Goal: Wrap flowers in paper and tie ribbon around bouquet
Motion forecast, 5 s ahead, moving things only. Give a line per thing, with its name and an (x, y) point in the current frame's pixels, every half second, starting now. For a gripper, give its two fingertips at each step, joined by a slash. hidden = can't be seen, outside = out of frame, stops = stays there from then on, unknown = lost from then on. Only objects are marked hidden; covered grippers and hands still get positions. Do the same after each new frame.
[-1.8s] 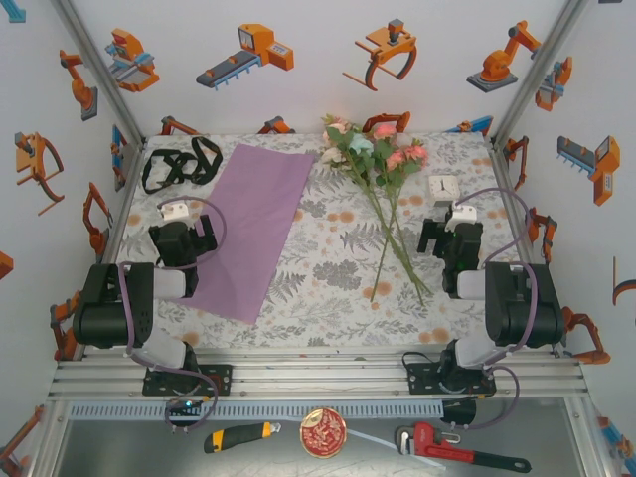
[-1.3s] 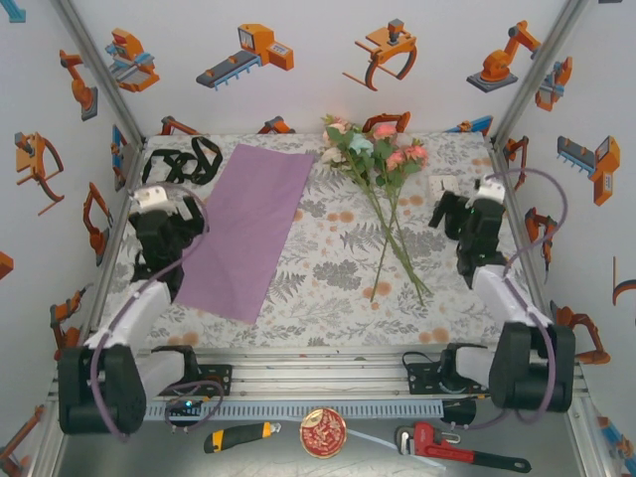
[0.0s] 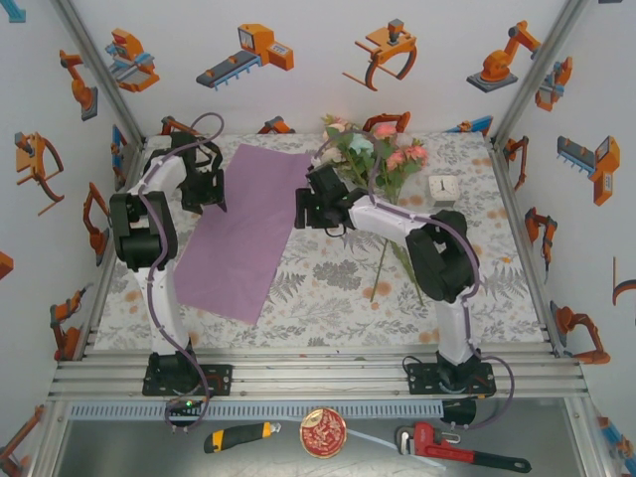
robot's left gripper: (205, 199)/(224, 196) (212, 199)/(221, 197) (212, 198)/(217, 197) (207, 197)/(219, 195) (216, 201)/(222, 200) (220, 197)/(220, 197) (222, 170)/(222, 170) (238, 174)/(238, 174) (218, 175)/(224, 169) (209, 237)/(210, 236) (215, 251)/(215, 251)
robot's right gripper: (298, 210)/(316, 211) (295, 211)/(304, 212) (295, 212)/(304, 212) (294, 212)/(305, 212) (295, 213)/(305, 213) (294, 213)/(304, 213) (283, 190)/(305, 188) (250, 205)/(271, 198) (261, 208)/(261, 208) (266, 202)/(266, 202) (268, 209)/(268, 209)

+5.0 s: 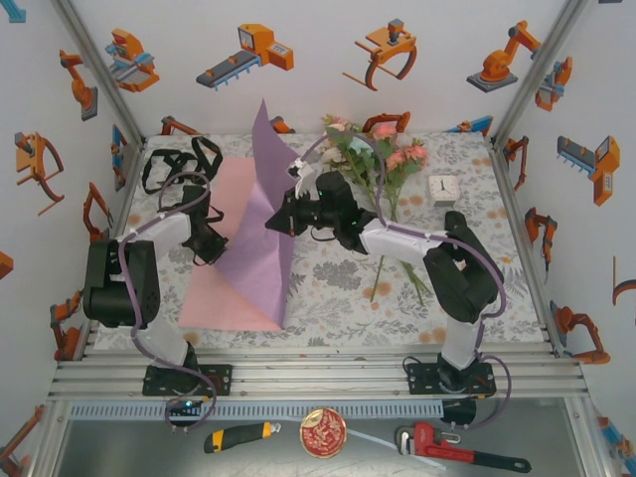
purple and pink wrapping paper: (246, 235) (255, 240) (275, 240) (268, 241) (265, 244) (266, 245) (267, 247) (268, 249) (271, 246) (277, 240) (279, 238)
robot's left gripper: (215, 251)/(215, 251) (209, 249)/(209, 249) (209, 239)/(209, 239) (191, 192)/(191, 192) (197, 259)/(197, 259) (195, 265)/(195, 265) (179, 238)/(179, 238) (197, 227)/(198, 226) (239, 259)/(242, 256) (257, 245)/(260, 242) (248, 247)/(253, 242)
robot's right gripper: (267, 208)/(267, 208) (320, 239)/(330, 236) (369, 244)/(395, 234) (358, 207)/(369, 206) (353, 197)/(353, 197) (355, 208)/(355, 208) (350, 251)/(350, 251) (361, 209)/(362, 209) (375, 176)/(385, 177) (365, 184)/(377, 185) (368, 177)/(380, 177)

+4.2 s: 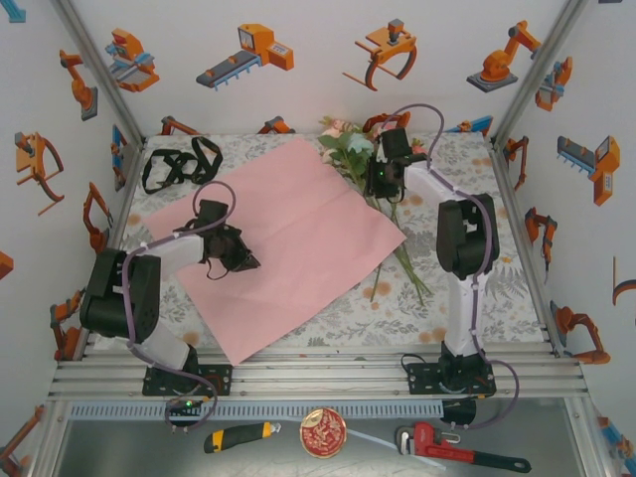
peach flower stem: (372, 193) (374, 191) (374, 191) (375, 187) (387, 157) (357, 154) (314, 158) (272, 180) (249, 195) (248, 197) (247, 200)
robot's left gripper: (247, 255)/(251, 252) (255, 246)/(258, 244) (241, 243)/(246, 238) (240, 259)/(246, 254) (262, 260)/(266, 256) (296, 251)/(300, 247) (229, 214)/(237, 207) (180, 258)/(212, 243) (178, 268)/(212, 255) (181, 271)/(215, 259) (182, 272)/(216, 260)
robot's right gripper: (366, 181)/(377, 182) (367, 180)/(379, 180) (366, 173)/(376, 173) (371, 177)/(371, 177) (384, 142)/(384, 142) (365, 132)/(365, 132) (320, 143)/(320, 143) (254, 175)/(254, 175) (257, 183)/(257, 183) (261, 172)/(261, 172) (255, 170)/(266, 176)

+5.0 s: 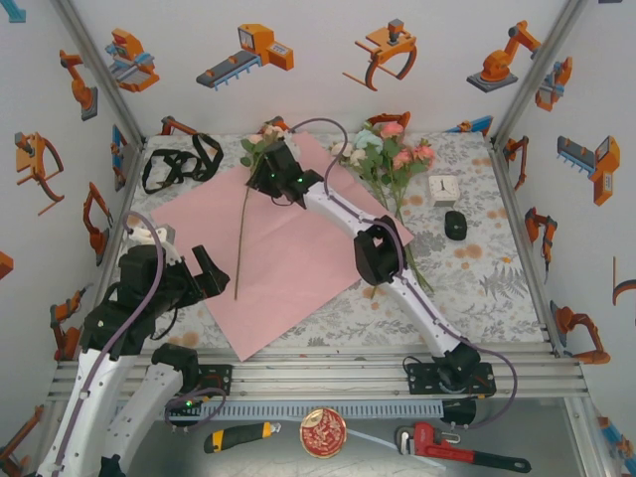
light blue flower stem: (386, 202) (386, 202) (386, 202) (386, 200) (386, 198) (392, 161) (340, 156) (280, 185) (268, 196) stops
robot's left gripper: (182, 272)/(216, 260) (201, 253)/(230, 246) (221, 237)/(247, 238) (220, 234)/(247, 234) (220, 233)/(248, 232) (212, 225)/(243, 223) (207, 223)/(239, 218) (197, 223)/(229, 217) (193, 227)/(226, 220) (197, 227)/(230, 220) (208, 223)/(239, 217)
robot's right gripper: (255, 170)/(266, 175) (349, 118)/(363, 122) (377, 167)/(387, 167) (381, 177)/(388, 177) (382, 178)/(382, 178) (397, 145)/(397, 145) (362, 122)/(362, 122) (288, 160)/(288, 160) (274, 166)/(282, 173) (292, 139)/(304, 146) (380, 131)/(394, 132)

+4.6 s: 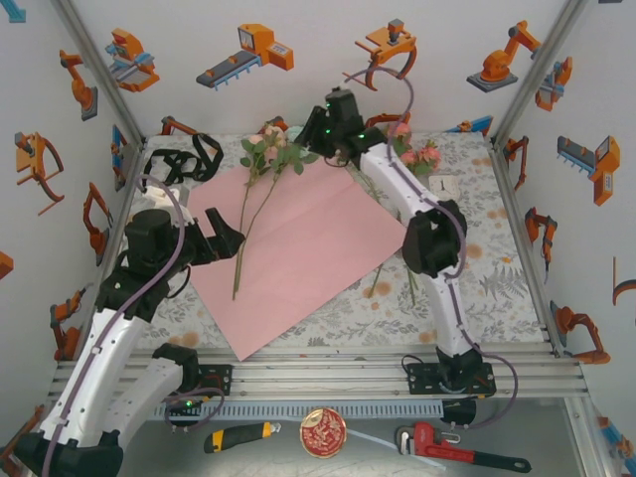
cream white flower stem: (379, 203) (379, 203) (379, 203) (379, 203) (386, 189) (373, 139) (338, 160) (304, 182) (269, 203) stops
robot's left gripper: (200, 226)/(232, 219) (209, 222)/(240, 217) (212, 223)/(242, 218) (212, 223)/(243, 217) (211, 223)/(241, 216) (210, 223)/(241, 215) (211, 222)/(242, 214) (204, 222)/(235, 214) (209, 221)/(239, 214) (224, 218)/(253, 213) (219, 217)/(249, 212)
robot's right gripper: (304, 127)/(317, 134) (384, 141)/(398, 142) (373, 175)/(384, 176) (374, 186)/(381, 187) (385, 172)/(386, 172) (381, 122)/(383, 123) (284, 163)/(285, 163) (277, 179)/(286, 184) (331, 125)/(344, 130) (407, 140)/(419, 143) (394, 176)/(402, 177)

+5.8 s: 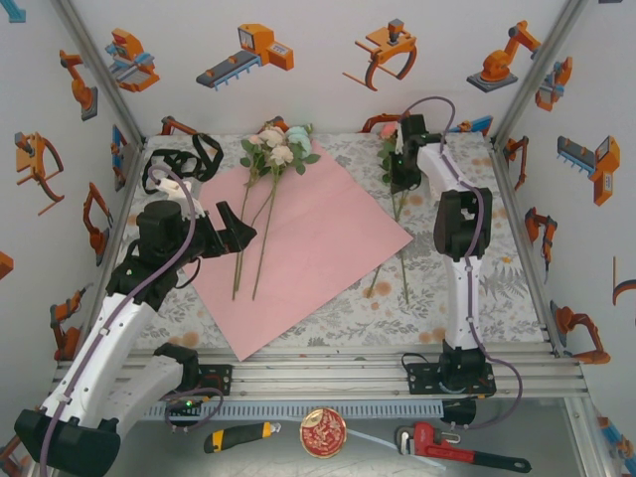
pink rose stem: (396, 201) (396, 201) (396, 201) (393, 188) (388, 157) (341, 158) (301, 181) (291, 190) (288, 189) stops
robot's left gripper: (214, 220)/(245, 214) (216, 221)/(246, 215) (216, 221)/(246, 215) (215, 221)/(245, 215) (212, 222)/(242, 215) (212, 223)/(243, 215) (211, 221)/(242, 214) (213, 220)/(243, 213) (222, 212)/(252, 207) (230, 211)/(258, 208) (224, 211)/(254, 209)
robot's right gripper: (394, 178)/(394, 178) (394, 158)/(404, 158) (390, 175)/(399, 175) (392, 185)/(395, 185) (401, 150)/(401, 150) (343, 129)/(343, 129) (303, 167)/(303, 167) (295, 160)/(302, 163) (357, 112)/(369, 115) (417, 147)/(428, 151) (407, 188)/(418, 191)

